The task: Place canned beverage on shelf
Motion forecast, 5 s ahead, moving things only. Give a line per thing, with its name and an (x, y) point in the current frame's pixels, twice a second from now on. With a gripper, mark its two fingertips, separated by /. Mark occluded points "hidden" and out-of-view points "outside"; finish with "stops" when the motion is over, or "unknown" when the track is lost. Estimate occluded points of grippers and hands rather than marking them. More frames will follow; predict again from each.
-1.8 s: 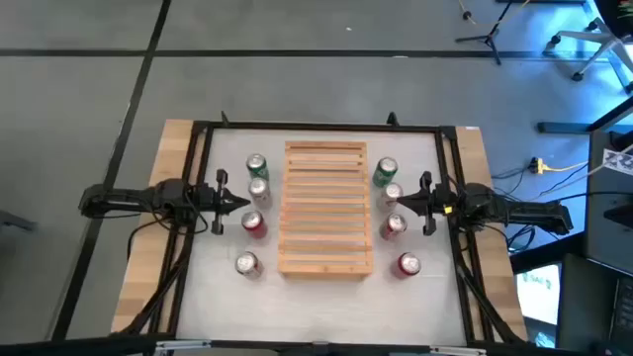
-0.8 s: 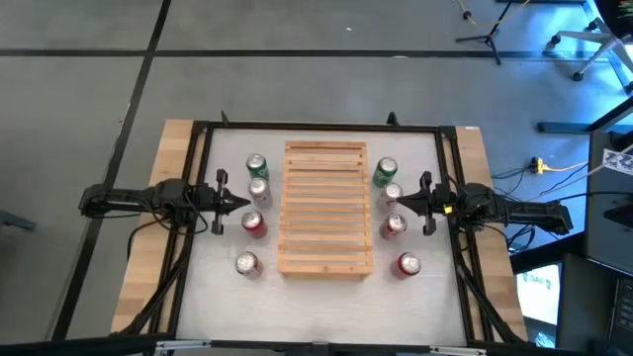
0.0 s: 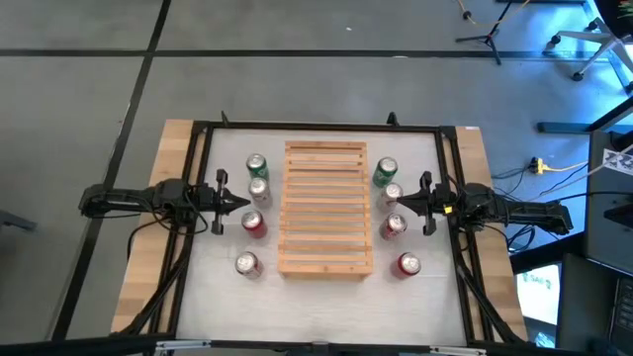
robot's left gripper: (251, 202)/(251, 202) (250, 191)/(250, 191) (249, 182)/(249, 186) (244, 170)/(248, 179) (235, 158)/(241, 166) (228, 145)/(234, 152) (238, 126)/(248, 135) (258, 113)/(269, 124) (255, 131)/(264, 140) (241, 132)/(252, 140) (241, 131)/(252, 139)

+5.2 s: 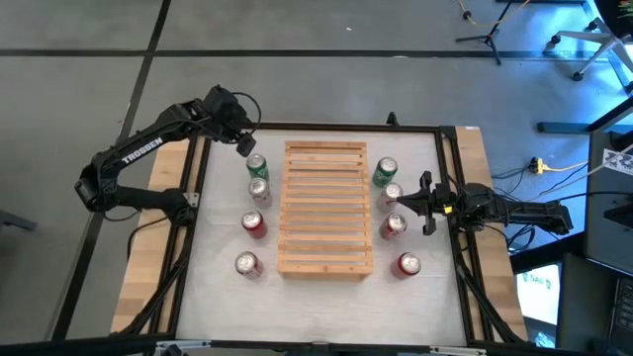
green soda can: (258, 168) (258, 168) (258, 168) (258, 168) (258, 168) (258, 168) (258, 168) (258, 157) (260, 146) (267, 149) (274, 148)
robot's left gripper: (242, 132)/(254, 142) (247, 137)/(261, 152) (255, 146)/(268, 163) (253, 152)/(265, 169) (253, 157)/(264, 175) (252, 157)/(262, 173) (253, 158)/(261, 172) (251, 142)/(260, 157) (251, 128)/(259, 144) (258, 134)/(264, 151) (268, 136)/(273, 153)

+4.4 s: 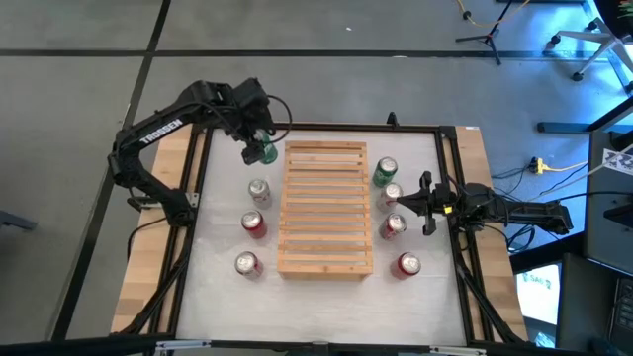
green soda can: (265, 149) (273, 149) (281, 148) (285, 148) (267, 145) (254, 148) (253, 154) (254, 162) stops
robot's left gripper: (257, 134)/(263, 150) (265, 137)/(271, 154) (282, 132)/(286, 149) (276, 131)/(281, 148) (260, 130)/(266, 147) (247, 129)/(251, 145) (249, 145)/(253, 160) (252, 152)/(250, 168) stops

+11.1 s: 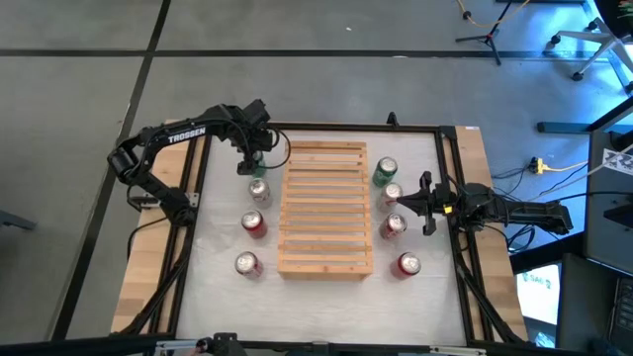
green soda can: (256, 165) (256, 165) (255, 164) (254, 161) (254, 162) (255, 163) (256, 164) (257, 159) (259, 146) (268, 133) (281, 140)
robot's left gripper: (260, 149)/(258, 167) (258, 148)/(258, 165) (260, 144)/(261, 161) (257, 139)/(262, 156) (253, 142)/(259, 158) (252, 148)/(258, 164) (252, 150)/(258, 166) (251, 149)/(256, 163) (252, 135)/(257, 150) (261, 118)/(266, 135) (272, 124)/(276, 143)
robot's right gripper: (397, 199)/(397, 199) (397, 199)/(397, 199) (397, 200)/(397, 200) (397, 200)/(397, 200) (397, 200)/(397, 200) (397, 200)/(397, 200) (397, 200)/(397, 200) (397, 200)/(397, 200) (397, 200)/(397, 200) (397, 199)/(397, 199) (403, 186)/(404, 181)

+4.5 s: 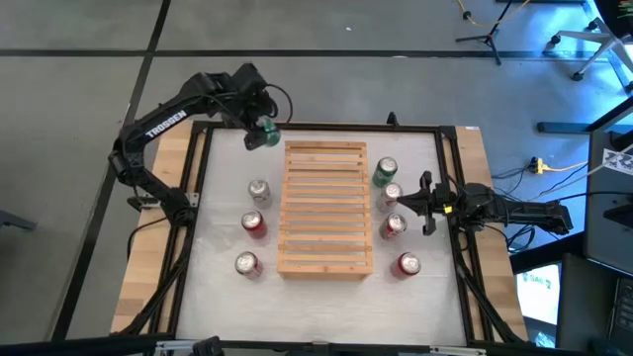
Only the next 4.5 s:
green soda can: (268, 133) (281, 140) (291, 143) (298, 144) (298, 144) (298, 144) (298, 144) (298, 144) (299, 147) (302, 150)
robot's left gripper: (261, 118)/(266, 135) (272, 124)/(276, 143) (287, 129)/(291, 147) (287, 129)/(291, 147) (287, 129)/(291, 147) (287, 129)/(291, 147) (287, 129)/(291, 147) (287, 129)/(291, 147) (289, 131)/(292, 149) (294, 137)/(296, 156)
robot's right gripper: (397, 199)/(397, 199) (403, 186)/(404, 181) (406, 173)/(410, 159) (380, 162)/(391, 145) (355, 161)/(367, 143) (339, 170)/(349, 147) (316, 168)/(326, 142) (303, 155)/(311, 131) (300, 160)/(306, 136) (296, 163)/(301, 139)

